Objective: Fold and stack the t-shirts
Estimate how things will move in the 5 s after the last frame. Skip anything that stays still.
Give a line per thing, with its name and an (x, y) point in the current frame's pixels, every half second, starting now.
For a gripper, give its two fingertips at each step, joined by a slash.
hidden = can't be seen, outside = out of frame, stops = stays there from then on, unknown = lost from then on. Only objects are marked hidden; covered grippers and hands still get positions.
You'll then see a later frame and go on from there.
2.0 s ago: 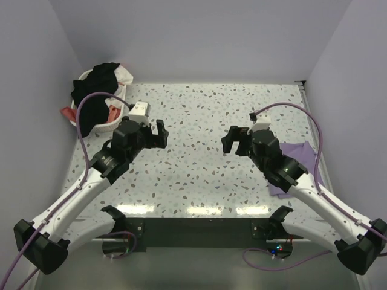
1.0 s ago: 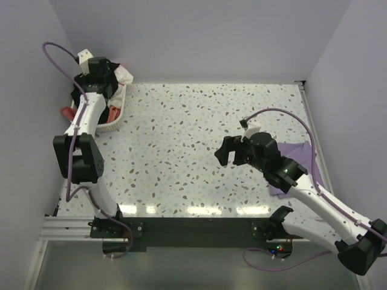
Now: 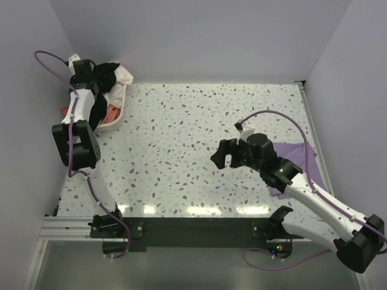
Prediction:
black t-shirt: (94, 91) (96, 81) (124, 90) (184, 139) (185, 142) (187, 142) stops
robot's left gripper: (95, 87)/(97, 86) (83, 57)/(85, 56) (127, 53)/(129, 52) (208, 120)/(213, 121) (183, 127)/(197, 125) (147, 161)/(161, 154) (152, 150)/(153, 150) (146, 129)/(147, 129) (152, 158)/(159, 155) (167, 166)/(174, 164) (170, 166)/(176, 165)
robot's right gripper: (211, 158)/(229, 153) (209, 158)/(227, 153) (208, 150)/(226, 146) (210, 150)/(228, 147) (210, 159)/(227, 158) (198, 168)/(212, 166) (212, 162)/(212, 162) (235, 146)/(235, 146) (244, 143)/(244, 143) (241, 133)/(241, 133) (239, 133)/(239, 133)

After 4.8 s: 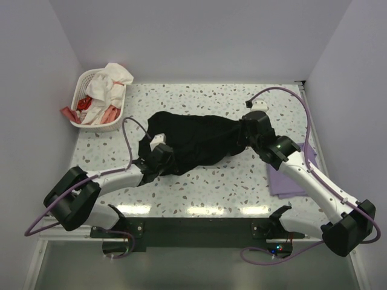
black t-shirt: (189, 140) (190, 140) (185, 146) (178, 158) (176, 161) (176, 161) (178, 159) (182, 131) (172, 80) (183, 103) (193, 125)
robot's left gripper: (167, 168)/(177, 166) (168, 166)/(168, 166) (142, 159)/(142, 159) (109, 153)/(109, 153) (108, 152)/(108, 152) (112, 149)/(112, 149) (118, 143)/(118, 143) (126, 89)/(126, 89) outside (108, 57)/(108, 57) (136, 160)/(136, 160)
robot's right gripper: (239, 133)/(239, 133) (239, 133)/(239, 133) (239, 141)/(239, 141) (229, 181)/(239, 182) (226, 176)/(236, 178) (226, 192)/(235, 194) (224, 196)/(225, 196) (234, 119)/(234, 119) (248, 28)/(248, 28) (252, 97)/(252, 97) (243, 160)/(253, 167)

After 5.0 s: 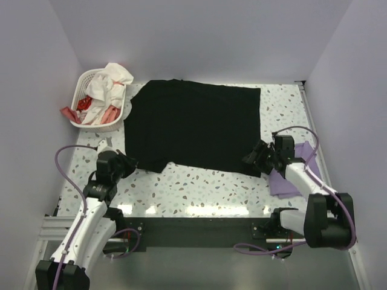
black t-shirt: (193, 125) (193, 127) (192, 127) (192, 127) (192, 126) (192, 126) (192, 127) (190, 125) (170, 127) (173, 147) (188, 117)
robot's left gripper: (136, 161)/(136, 161) (133, 157)/(133, 157) (133, 158)/(133, 158) (136, 163)/(136, 163) (134, 164)/(144, 157) (121, 158)/(127, 152) (125, 155)/(130, 150) (126, 144)/(126, 144) (91, 103)/(91, 103) (58, 84)/(58, 84) (113, 33)/(113, 33)
robot's right gripper: (243, 159)/(253, 166) (251, 169)/(261, 177) (252, 173)/(255, 177) (257, 164)/(257, 164) (260, 155)/(260, 155) (257, 153)/(257, 153) (255, 152)/(255, 152) (256, 149)/(256, 149) (275, 118)/(275, 118) (307, 99)/(307, 99) (272, 59)/(272, 59)

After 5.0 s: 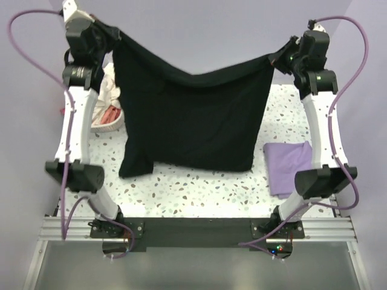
black t-shirt: (189, 114) (191, 102) (191, 107) (188, 130) (187, 136) (187, 137) (187, 137) (187, 137) (187, 136) (187, 135) (188, 131)
robot's left gripper: (114, 27)/(114, 27) (102, 32)/(102, 32) (129, 128)/(129, 128) (124, 153)/(124, 153) (122, 166)/(125, 162) (126, 178)/(134, 168) (129, 188)/(136, 178) (133, 188)/(138, 184) (138, 181)/(138, 181) (141, 170)/(141, 170) (149, 159)/(149, 159)
robot's right gripper: (272, 55)/(272, 55) (284, 54)/(284, 54) (261, 135)/(261, 135) (260, 162)/(260, 162) (263, 164)/(263, 164) (261, 163)/(261, 163) (259, 162)/(259, 162) (258, 161)/(258, 161) (258, 159)/(258, 159) (259, 156)/(259, 156) (261, 150)/(261, 150)

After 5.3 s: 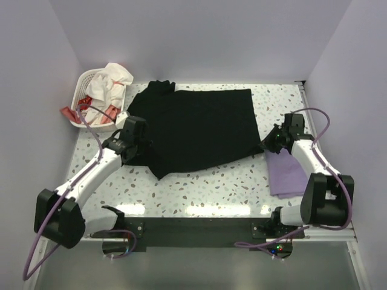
black t-shirt: (188, 129) (190, 123) stops
robot's left gripper: (147, 144)/(147, 144) (144, 128)/(144, 128) (145, 119)/(145, 119) (144, 119)/(144, 119) (140, 119)/(140, 119) (141, 121)/(141, 121) (140, 125)/(140, 125) (133, 131)/(133, 131) (132, 143)/(132, 143) (136, 133)/(136, 133) (138, 128)/(138, 128)
robot's right gripper: (259, 145)/(259, 145) (257, 134)/(257, 134) (259, 133)/(259, 133) (260, 134)/(260, 134) (258, 129)/(258, 129) (257, 126)/(257, 126) (257, 129)/(257, 129) (260, 134)/(260, 134) (262, 143)/(262, 143) (260, 136)/(260, 136) (259, 133)/(259, 133)

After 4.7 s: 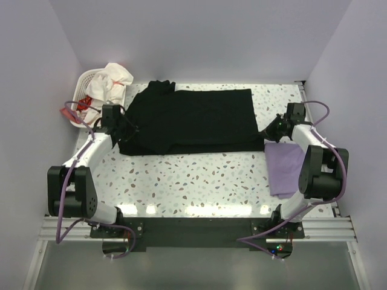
robot's left gripper: (137, 131)/(137, 131) (138, 127)/(138, 127) (139, 124)/(139, 124) (140, 122)/(141, 122) (142, 120)/(149, 113) (138, 142)/(147, 132) (145, 137)/(155, 128) (150, 125)/(160, 116) (154, 114)/(164, 105) (141, 119)/(151, 110) (143, 132)/(154, 123)
robot's right gripper: (260, 134)/(260, 134) (258, 134)/(258, 134) (258, 132)/(258, 132) (256, 128)/(258, 132) (247, 121)/(254, 127) (222, 131)/(231, 135) (214, 134)/(224, 137) (214, 134)/(224, 137) (202, 139)/(212, 139) (172, 149)/(182, 147) (162, 149)/(171, 149)

